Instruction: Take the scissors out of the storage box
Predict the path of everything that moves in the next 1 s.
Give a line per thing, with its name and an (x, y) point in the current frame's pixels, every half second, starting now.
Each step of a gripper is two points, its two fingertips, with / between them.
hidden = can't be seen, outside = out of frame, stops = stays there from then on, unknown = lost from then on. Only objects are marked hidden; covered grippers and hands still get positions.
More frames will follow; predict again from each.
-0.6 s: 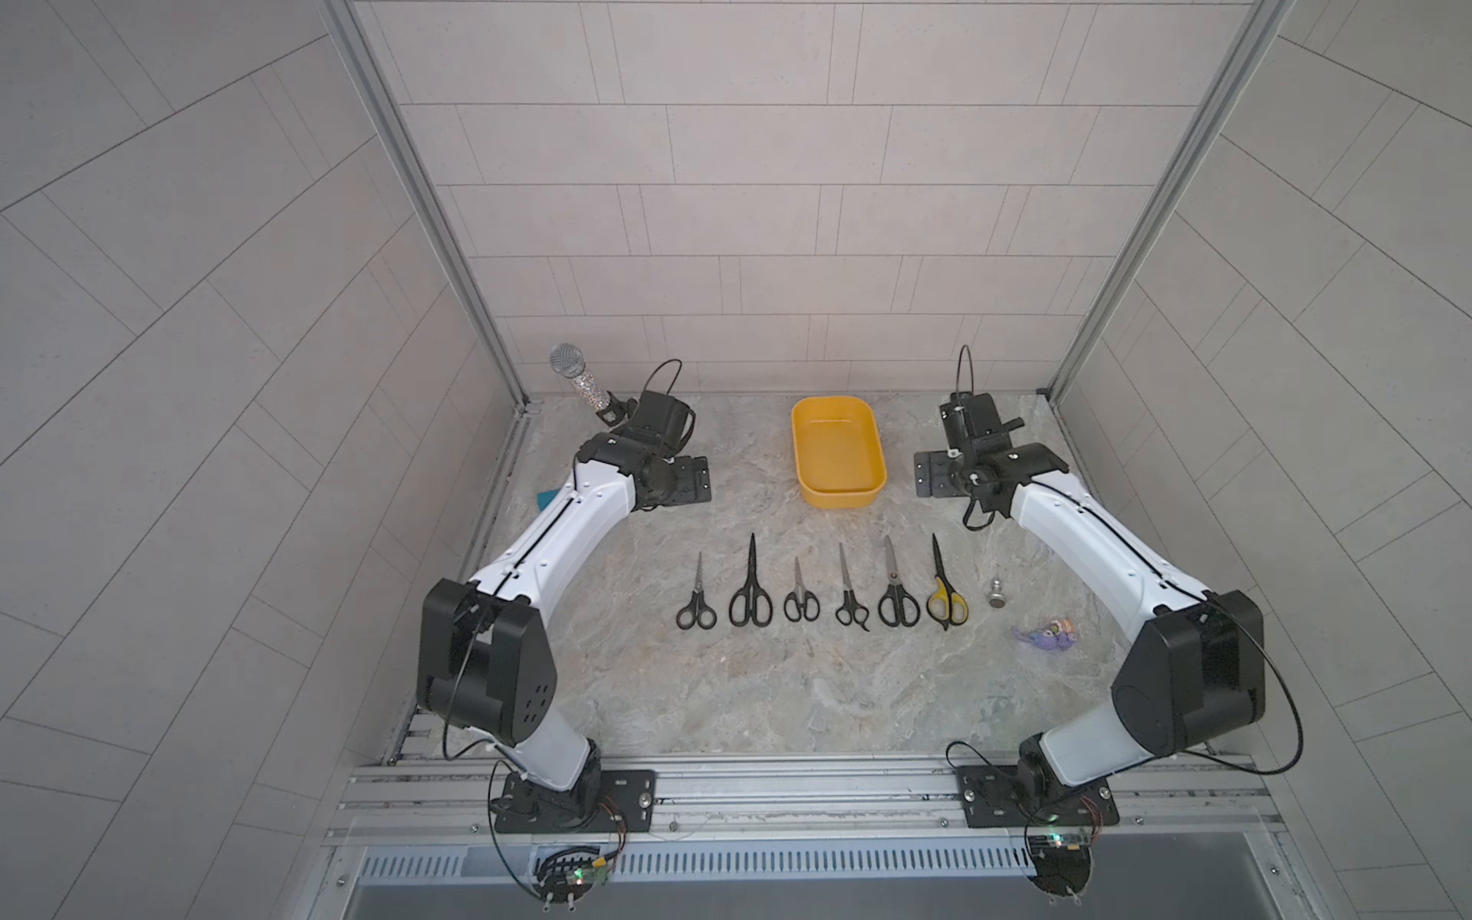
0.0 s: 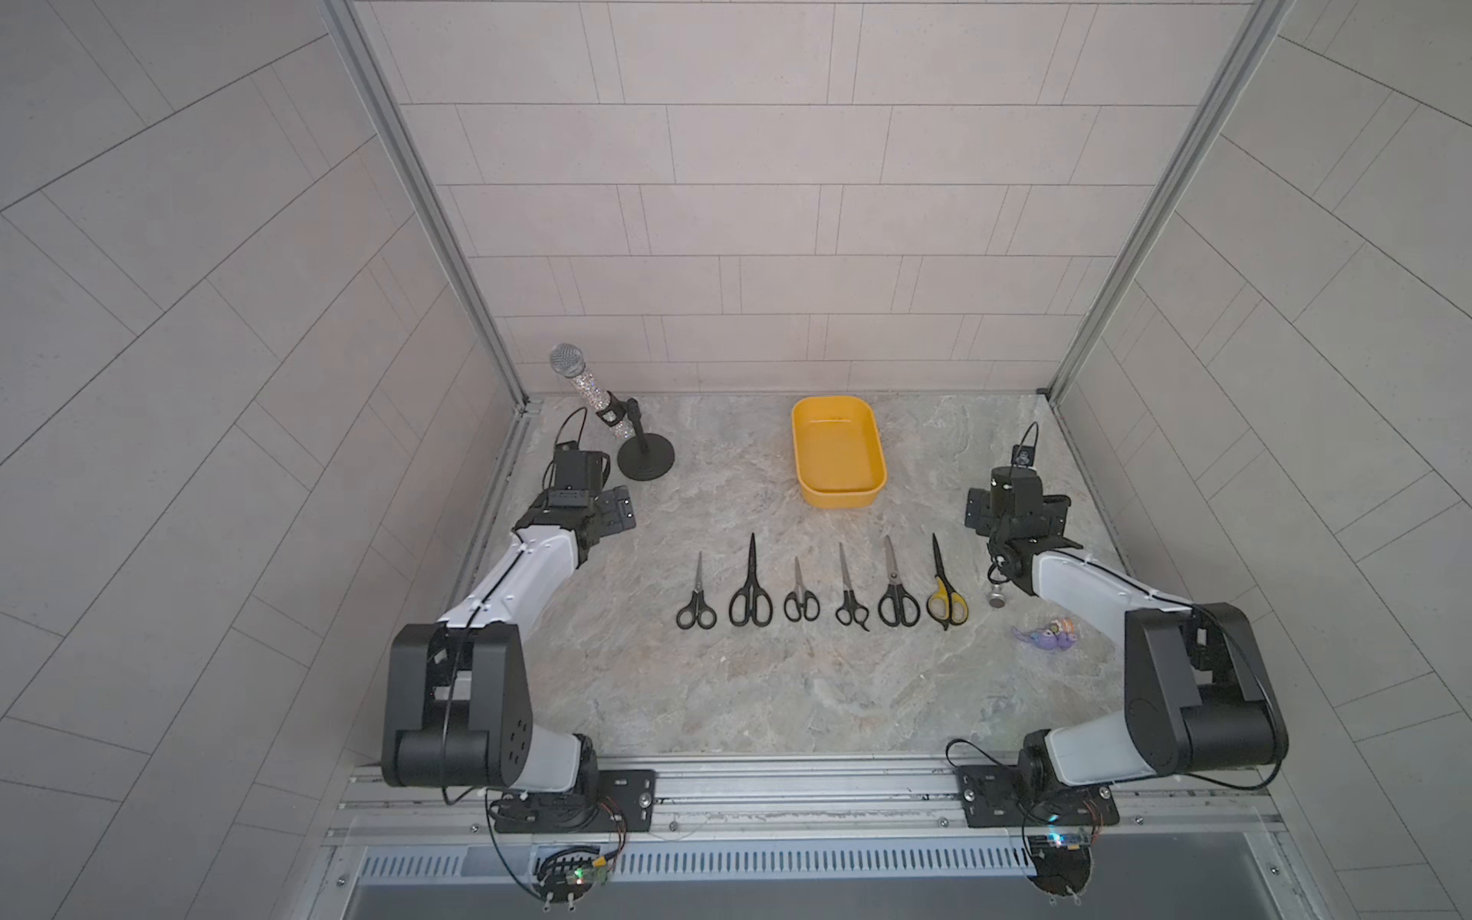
left gripper: (626, 492)/(633, 520) (633, 529)/(637, 557) (635, 517)/(642, 543)

